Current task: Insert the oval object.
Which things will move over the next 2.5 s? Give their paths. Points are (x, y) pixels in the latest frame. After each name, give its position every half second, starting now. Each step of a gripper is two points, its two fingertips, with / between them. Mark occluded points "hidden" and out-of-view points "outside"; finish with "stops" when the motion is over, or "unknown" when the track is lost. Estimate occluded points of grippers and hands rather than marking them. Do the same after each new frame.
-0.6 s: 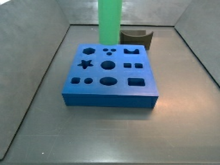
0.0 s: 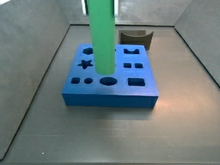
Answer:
green oval peg: (103, 35) (105, 45) (107, 49) (109, 50) (109, 53) (109, 57)
robot gripper: (86, 15)/(115, 17) (92, 31)/(118, 34) (95, 36)/(120, 38) (97, 37)/(122, 40) (97, 41)/(122, 44) (97, 46)/(121, 49)

